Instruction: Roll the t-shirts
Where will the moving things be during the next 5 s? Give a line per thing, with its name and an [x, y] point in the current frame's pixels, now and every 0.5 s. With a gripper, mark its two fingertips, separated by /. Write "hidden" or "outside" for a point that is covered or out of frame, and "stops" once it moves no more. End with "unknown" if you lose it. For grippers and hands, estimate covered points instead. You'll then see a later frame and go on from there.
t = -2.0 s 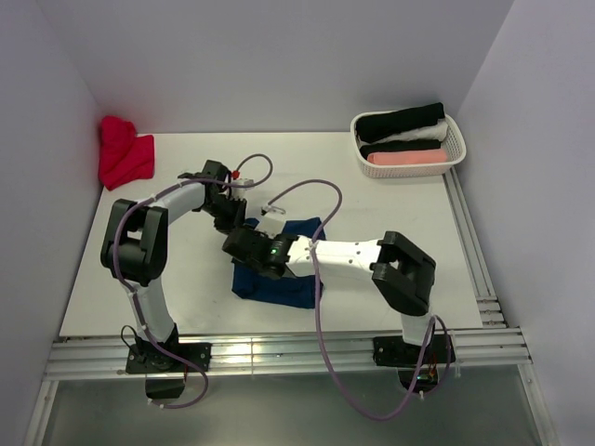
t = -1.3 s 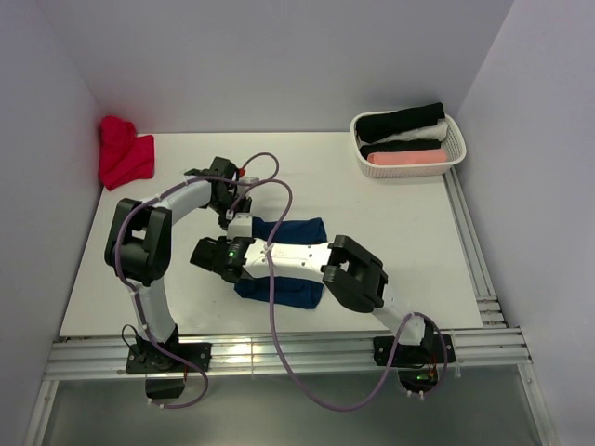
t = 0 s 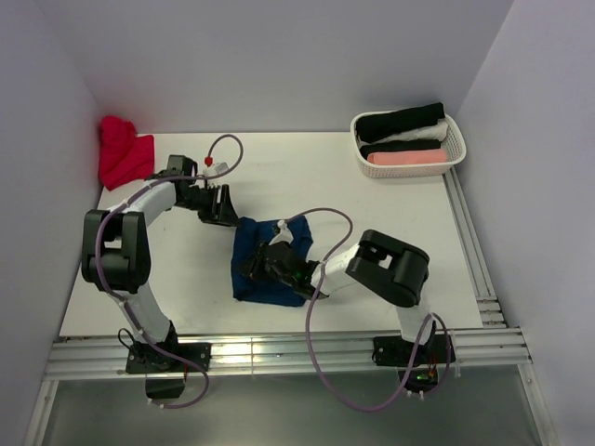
robot's left gripper: [232, 224]/[240, 224] [230, 235]/[239, 234] [221, 232]/[235, 232] [233, 234]/[238, 233] [239, 232]/[239, 232] [239, 232]/[239, 232] [240, 232]/[240, 232] [240, 232]/[240, 232] [239, 232]/[241, 232] [235, 224]/[248, 225] [222, 199]/[235, 198]
robot's right gripper: [237, 268]/[240, 269] [236, 270]/[239, 271] [237, 270]/[240, 272] [238, 270]/[241, 272] [236, 268]/[251, 272] [229, 254]/[246, 256] [233, 257]/[248, 256] [227, 258]/[241, 257] [231, 264]/[245, 263] [237, 267]/[249, 266] [244, 268]/[252, 269]

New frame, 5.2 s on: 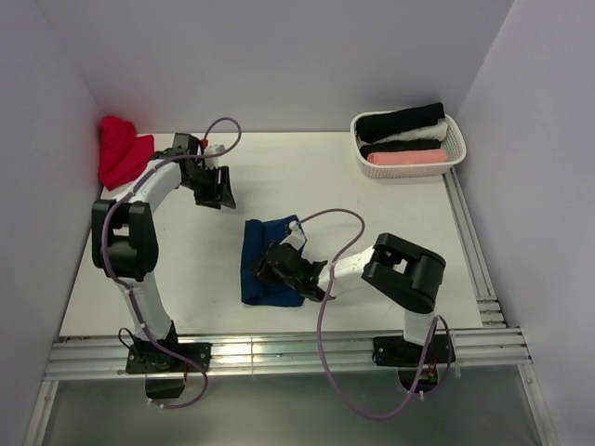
navy blue t-shirt: [272, 262] [263, 263] stops
robot's left gripper: [222, 207]/[235, 206] [228, 231]/[240, 229] [229, 227]/[242, 226] [233, 238]/[246, 239] [240, 238]/[244, 238] [241, 238]/[245, 238] [241, 238]/[245, 238] [241, 238]/[246, 239] [239, 237]/[248, 239] [236, 219]/[252, 220] [242, 233]/[253, 233]
robot's right gripper: [248, 267]/[254, 269] [237, 267]/[239, 269] [235, 265]/[237, 268] [238, 265]/[240, 268] [239, 263]/[248, 267] [234, 260]/[247, 261] [234, 270]/[246, 270] [232, 276]/[247, 275] [234, 277]/[243, 277] [244, 278]/[248, 279] [248, 277]/[250, 279]

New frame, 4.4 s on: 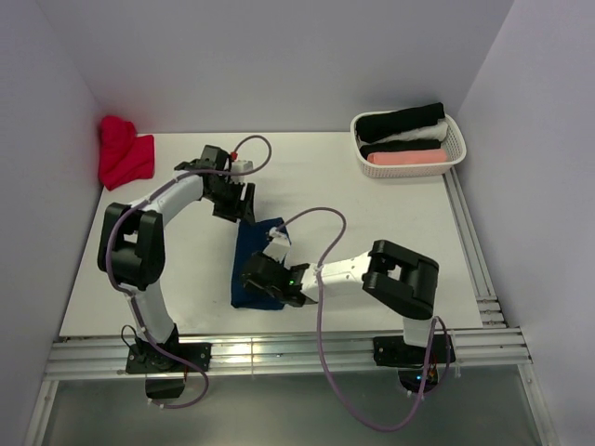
navy blue t-shirt: [260, 264] [259, 264] [259, 264] [253, 259] [253, 257] [253, 257] [254, 257] [256, 257] [253, 258] [248, 259] [248, 259]
robot's left gripper: [238, 221]/[254, 223] [240, 227]/[253, 227] [246, 242]/[253, 241] [243, 236]/[246, 236] [242, 235]/[245, 236] [242, 235]/[246, 235] [242, 235]/[246, 236] [235, 220]/[249, 221] [230, 229]/[242, 228] [236, 238]/[240, 238] [237, 238]/[241, 238]
robot's right gripper: [243, 279]/[247, 279] [248, 277]/[250, 279] [245, 275]/[247, 278] [236, 265]/[248, 271] [235, 260]/[255, 263] [228, 263]/[245, 263] [236, 270]/[247, 270] [241, 271]/[249, 272] [239, 272]/[243, 274] [239, 270]/[244, 273] [236, 267]/[253, 271]

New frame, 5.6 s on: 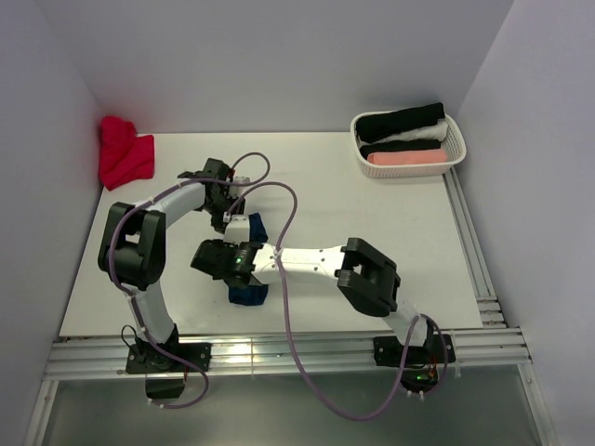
robot's left gripper: [238, 238]/[242, 238] [237, 237]/[246, 238] [237, 218]/[252, 219] [231, 219]/[245, 219] [239, 237]/[250, 236] [241, 237]/[252, 237] [242, 237]/[252, 237] [242, 237]/[252, 237] [242, 237]/[252, 238] [241, 237]/[253, 237] [237, 212]/[252, 212]
robot's right gripper: [224, 267]/[243, 267] [232, 274]/[249, 272] [240, 275]/[251, 275] [245, 272]/[252, 274] [244, 271]/[249, 274] [247, 269]/[260, 275] [249, 263]/[268, 269] [249, 250]/[269, 257] [244, 249]/[261, 255] [251, 252]/[257, 254] [251, 251]/[258, 254]

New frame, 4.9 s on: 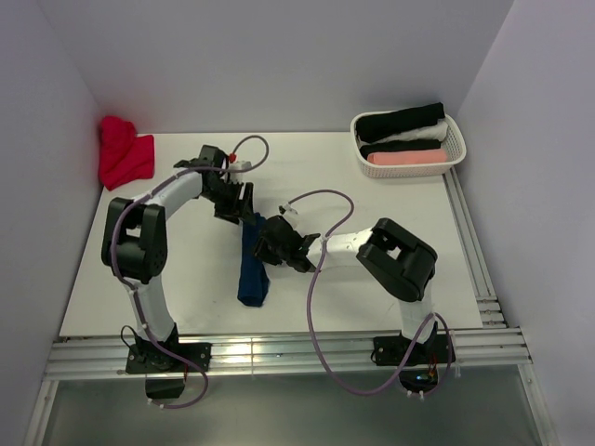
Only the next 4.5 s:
navy blue t-shirt: [254, 260] [265, 254] [303, 203] [403, 161] [412, 142] [406, 138] stops
robot's left gripper: [240, 222]/[254, 223] [216, 186]/[230, 186] [214, 197]/[228, 197] [216, 202]/[229, 201] [216, 199]/[230, 199] [219, 201]/[232, 201] [220, 201]/[234, 201] [221, 201]/[234, 201] [220, 196]/[233, 196] [214, 187]/[229, 189]
robot's right gripper: [251, 251]/[258, 254] [263, 243]/[270, 247] [300, 196]/[305, 202] [405, 153]/[407, 161] [418, 135]/[418, 143] [412, 131]/[412, 138] [409, 127]/[408, 145] [416, 129]/[414, 149] [417, 138]/[416, 160] [350, 175]/[366, 196]

